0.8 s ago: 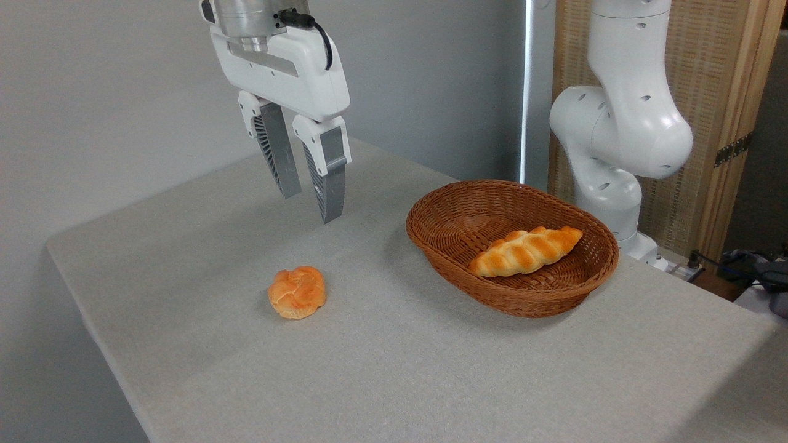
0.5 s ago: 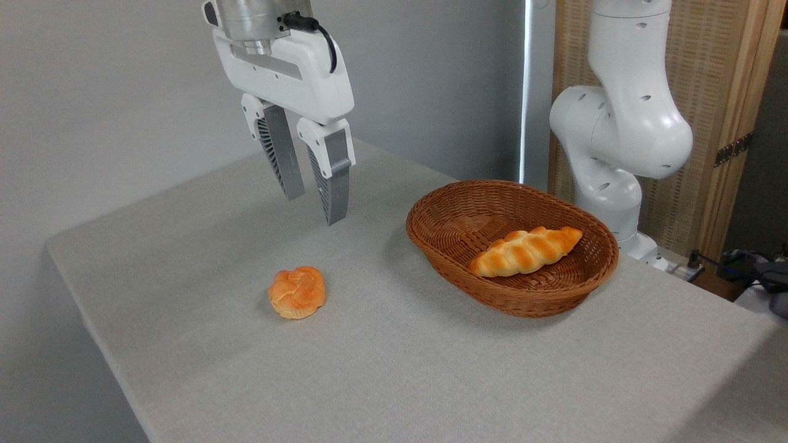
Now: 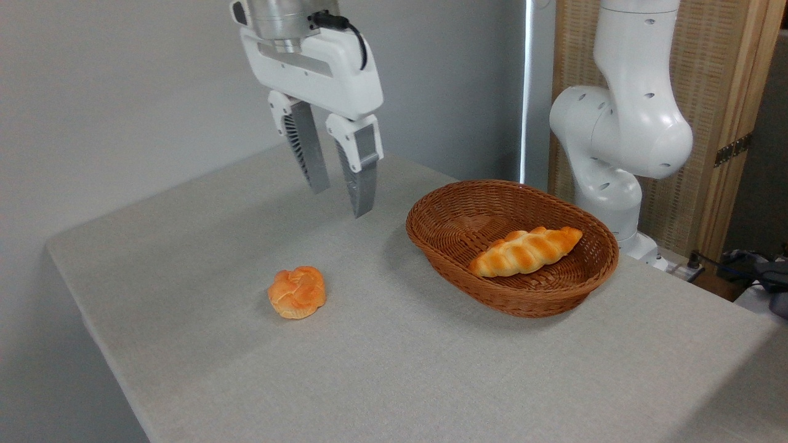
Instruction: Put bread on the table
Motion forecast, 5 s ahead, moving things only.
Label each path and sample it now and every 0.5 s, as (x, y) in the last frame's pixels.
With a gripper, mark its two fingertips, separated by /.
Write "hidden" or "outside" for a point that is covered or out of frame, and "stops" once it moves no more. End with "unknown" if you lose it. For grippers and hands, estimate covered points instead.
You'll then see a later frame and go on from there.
long golden croissant bread: (524, 252) (524, 252) (524, 252) (524, 252) (524, 252) (527, 254) (529, 256) (528, 251) (516, 239) (485, 231) (401, 267)
white robot gripper with gray fingers: (320, 191)/(362, 214) (397, 194)/(437, 217) (465, 203)/(507, 226) (498, 221)/(541, 245) (497, 239)/(536, 263) (505, 242)/(540, 267) (512, 247)/(537, 265) (514, 243)/(533, 257) (503, 229)/(519, 242) (473, 221)/(488, 233) (391, 256)/(403, 269)

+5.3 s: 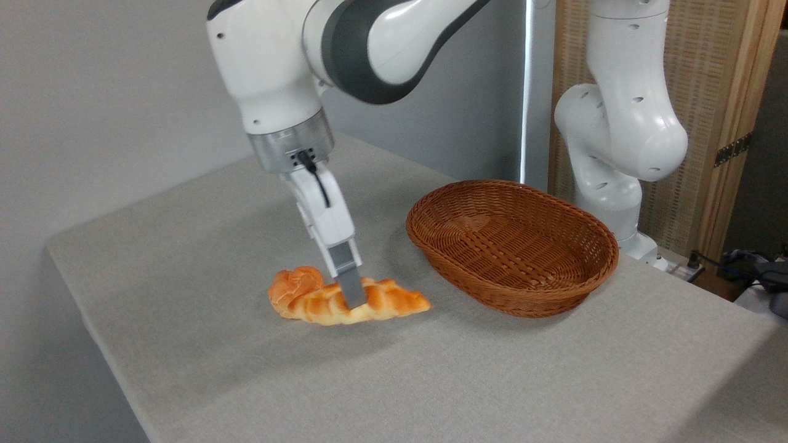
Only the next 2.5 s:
long golden croissant bread: (356, 303) (345, 308) (337, 330) stops
white robot gripper with gray fingers: (348, 293)/(357, 306) (339, 295)/(347, 314) (330, 282)/(345, 314) (286, 240)/(327, 270) (275, 223)/(322, 251) (282, 217)/(326, 242)

